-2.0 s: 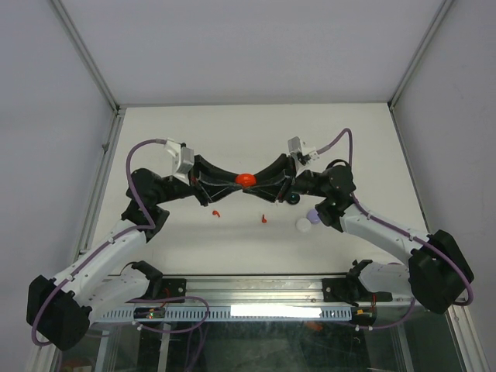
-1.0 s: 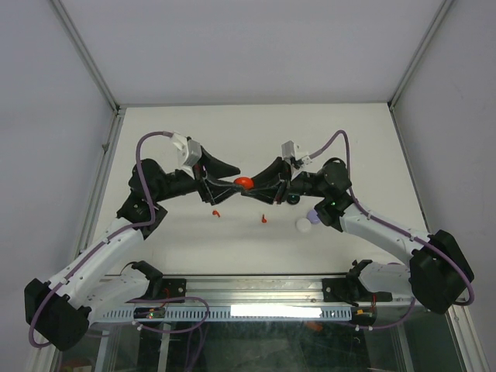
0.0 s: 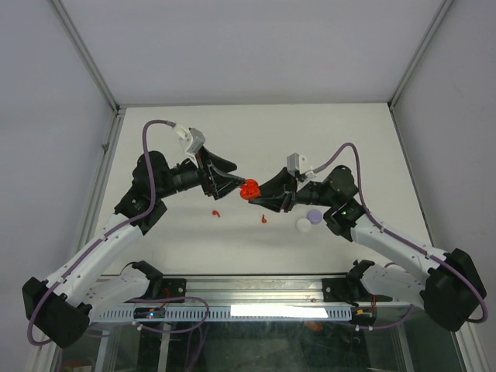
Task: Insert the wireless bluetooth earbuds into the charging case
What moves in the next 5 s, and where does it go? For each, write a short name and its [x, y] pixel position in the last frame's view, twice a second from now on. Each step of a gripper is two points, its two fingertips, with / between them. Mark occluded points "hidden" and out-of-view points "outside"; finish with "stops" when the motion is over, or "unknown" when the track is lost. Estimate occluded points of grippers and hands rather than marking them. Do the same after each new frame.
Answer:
red charging case: [250, 189] [266, 190] [275, 187] [285, 185] [290, 184] [290, 183] [295, 182] [304, 180] [308, 179] [307, 179] [302, 181]
robot's left gripper: [236, 165]/[245, 178] [219, 175]/[233, 179] [223, 203]/[237, 203] [253, 204]/[267, 207] [253, 209]/[267, 214] [243, 213]/[255, 217] [252, 211]/[264, 217] [261, 213]/[269, 220] [264, 216]/[269, 222] [263, 218]/[267, 223] [262, 215]/[265, 217]
robot's right gripper: [248, 199]/[249, 193] [264, 199]/[266, 194] [272, 196]/[275, 191] [281, 192]/[285, 188] [287, 190]/[291, 186] [287, 190]/[291, 186] [292, 188]/[296, 185] [301, 186]/[306, 183] [302, 186]/[307, 183] [302, 186]/[307, 183] [298, 189]/[303, 186]

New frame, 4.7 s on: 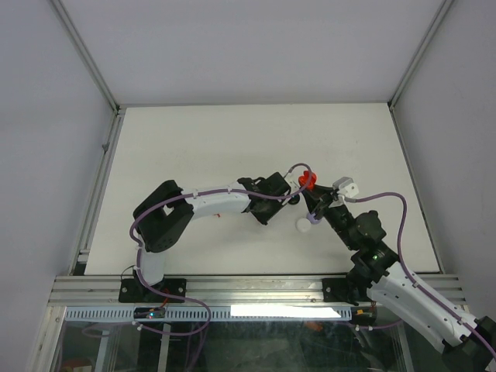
red charging case: [307, 180] [298, 181] [284, 178] [278, 173] stops
robot's left gripper: [263, 218]/[266, 221] [258, 203]/[261, 205] [251, 169]/[254, 170] [257, 162]/[260, 162] [266, 161]/[268, 162] [274, 168]/[277, 169] [271, 165]/[274, 167] [270, 165]/[273, 167] [273, 166]/[276, 168] [268, 167]/[276, 171] [258, 165]/[271, 170]
robot's right gripper: [301, 187]/[306, 184] [293, 189]/[298, 185] [279, 187]/[283, 183] [273, 179]/[277, 175] [271, 175]/[275, 171] stops

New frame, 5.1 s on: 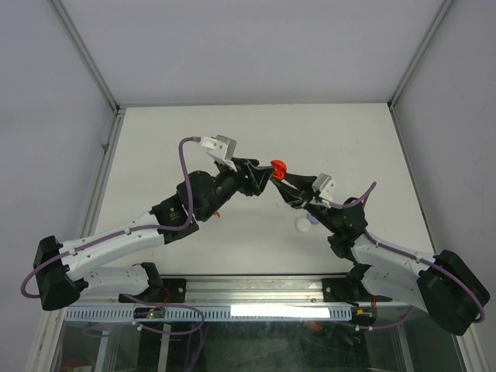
red charging case: [278, 170] [277, 170] [277, 170] [281, 172] [283, 175] [285, 177] stops
red earbud: [275, 171] [275, 172] [274, 172] [278, 172] [280, 175] [282, 178] stops
robot's left gripper: [258, 161]/[273, 167] [262, 162]/[279, 169] [257, 162]/[274, 166] [233, 170]/[254, 173] [206, 198]/[225, 197] [206, 209]/[222, 209] [207, 214]/[221, 215] [204, 217]/[216, 218] [209, 210]/[219, 211] [211, 211]/[218, 212] [214, 212]/[219, 213]
robot's right gripper: [271, 175]/[276, 170] [271, 176]/[275, 171] [271, 176]/[275, 171] [275, 176]/[279, 172] [279, 181]/[283, 177] [280, 182]/[285, 178] stops

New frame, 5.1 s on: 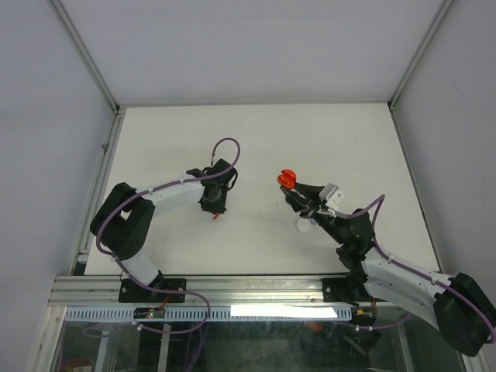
red charging case: [287, 178] [283, 178] [276, 176] [267, 173] [263, 174] stops
red earbud: [284, 179] [280, 179] [273, 177] [264, 174] [261, 174] hidden hidden hidden hidden hidden hidden
red earbud: [215, 215] [218, 207] [227, 183] [243, 171] [259, 174] hidden hidden hidden hidden hidden hidden
robot's left gripper: [214, 212]/[219, 213] [215, 210]/[219, 210] [227, 175]/[230, 175] [242, 162]/[244, 162] [262, 169]/[264, 171] [263, 173]/[266, 175] [260, 168]/[262, 171] [260, 169]/[262, 172] [261, 171]/[263, 174] stops
robot's right gripper: [282, 184]/[286, 180] [280, 186]/[284, 181] [272, 182]/[276, 177] [262, 181]/[266, 176] [257, 179]/[261, 174] [257, 180]/[260, 175] stops

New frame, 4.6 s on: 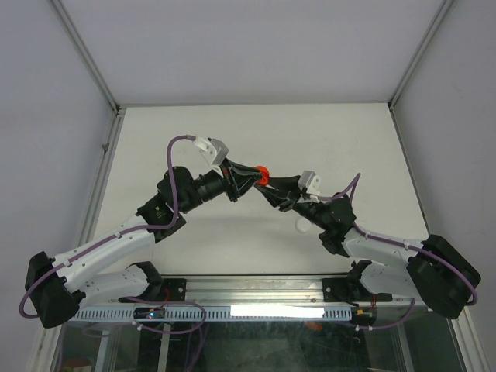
red charging case: [261, 175] [260, 176] [260, 177] [256, 177] [251, 182] [248, 184] [247, 195] [274, 198] [286, 206] [288, 210] [290, 210]
robot's left gripper: [259, 171]/[262, 174] [258, 171]/[263, 177] [259, 169]/[266, 176] [245, 163]/[258, 177] [243, 169]/[255, 185] [251, 180]/[257, 195] [247, 181]/[251, 200] [201, 159]/[226, 168] [165, 164]/[195, 163] [149, 169]/[179, 163] [138, 169]/[167, 162]
robot's right gripper: [255, 182]/[258, 177] [255, 183]/[258, 178] [254, 183]/[257, 177] [252, 184]/[255, 179] [246, 189]/[249, 183] [244, 191]/[246, 185] [242, 200]/[244, 195] [273, 199]/[276, 197] [282, 212]/[286, 212] [283, 216]/[294, 215] [299, 186]/[326, 184]

